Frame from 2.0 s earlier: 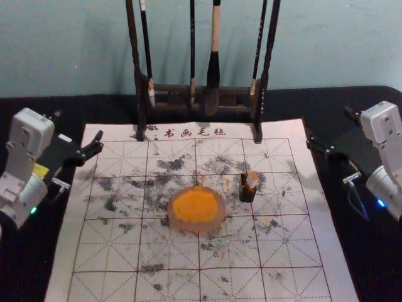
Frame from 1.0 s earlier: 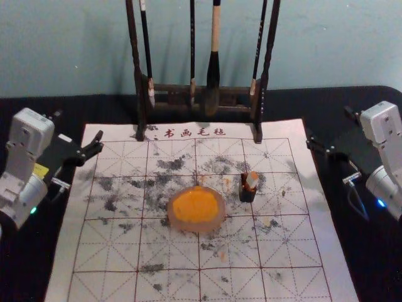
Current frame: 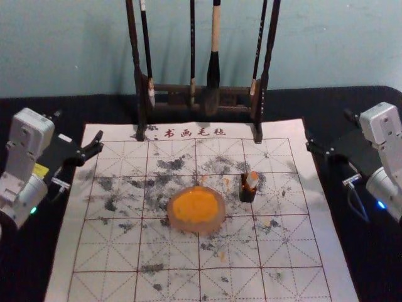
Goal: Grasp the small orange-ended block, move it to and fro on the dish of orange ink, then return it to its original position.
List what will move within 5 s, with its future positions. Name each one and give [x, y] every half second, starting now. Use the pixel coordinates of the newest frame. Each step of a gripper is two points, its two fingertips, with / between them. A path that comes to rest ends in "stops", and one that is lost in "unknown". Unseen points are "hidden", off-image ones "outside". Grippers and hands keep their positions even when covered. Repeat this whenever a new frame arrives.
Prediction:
small orange-ended block: [251, 183] [251, 183] [251, 183] [251, 183] [251, 183] [251, 183] [251, 183] [251, 183] [251, 182] [251, 178] [242, 172]
robot's right gripper: [308, 130]/[345, 110] [288, 166]/[322, 147] [259, 192]/[290, 175] [240, 186]/[271, 167] [235, 182]/[266, 163] [232, 184]/[263, 165] [232, 184]/[263, 165] [238, 180]/[256, 168] [246, 176]/[251, 173] [246, 173]/[250, 170] [254, 155]/[259, 152]

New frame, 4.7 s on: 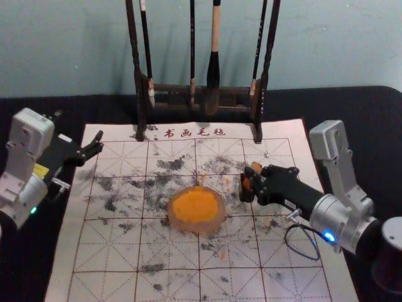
small orange-ended block: [252, 176] [235, 169] [218, 163] [206, 163] [203, 172] [199, 182] [198, 185] [198, 185] [200, 190] [203, 189] [204, 192]
robot's right gripper: [249, 167]/[253, 164] [255, 143]/[260, 139] [222, 142]/[225, 138] [196, 156]/[199, 152] [192, 170]/[194, 166] [192, 177]/[195, 173] [190, 176]/[193, 172] [192, 176]/[194, 172] [194, 182]/[196, 178] [197, 181]/[199, 177] [198, 181]/[201, 177]

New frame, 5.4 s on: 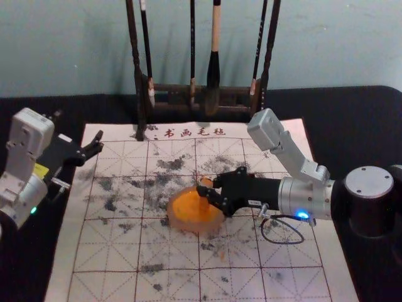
small orange-ended block: [205, 194] [197, 199] [192, 194] [196, 189] [204, 190] [208, 193] [204, 197] [197, 200] [192, 194] [200, 189] [201, 192]
robot's right gripper: [199, 186]/[201, 182] [190, 192]/[193, 187] [184, 186]/[187, 182] [191, 180]/[194, 176] [201, 185]/[204, 181] [205, 185]/[208, 181] [201, 191]/[203, 187] [193, 194]/[196, 190] [186, 186]/[188, 182] [196, 180]/[198, 176] [203, 185]/[206, 181]

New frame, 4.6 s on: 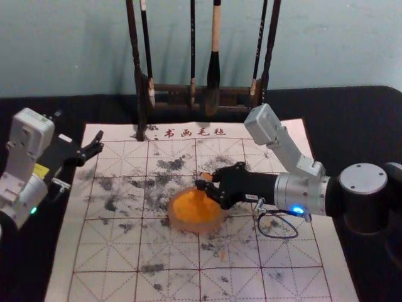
small orange-ended block: [202, 188] [201, 193] [199, 199] [199, 200] [200, 196] [201, 191] [207, 186] [223, 179] [239, 172] [251, 171] [257, 172]
robot's right gripper: [198, 180]/[200, 176] [204, 187]/[206, 183] [199, 193]/[201, 188] [189, 193]/[191, 189] [186, 185]/[188, 181] [193, 181]/[196, 177] [197, 180]/[200, 176] [202, 167]/[205, 163] [232, 161]/[235, 157] [251, 160]/[255, 156] [254, 164]/[258, 161]

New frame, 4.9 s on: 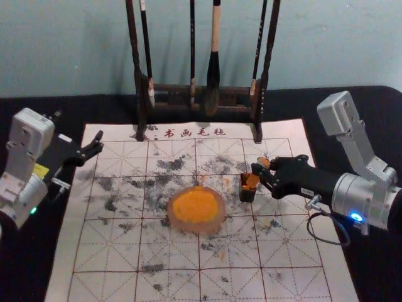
small orange-ended block: [258, 172] [257, 171] [256, 171] [254, 174] [252, 177] [251, 181] [251, 183] [251, 186] stops
robot's right gripper: [255, 164]/[258, 161] [255, 162]/[258, 159] [253, 162]/[257, 159] [249, 165]/[253, 162] [245, 170]/[248, 167] [245, 174]/[249, 171] [245, 175]/[249, 171] [238, 179]/[253, 166] [232, 184]/[259, 161] [251, 143]/[283, 119] [269, 155]/[304, 135]

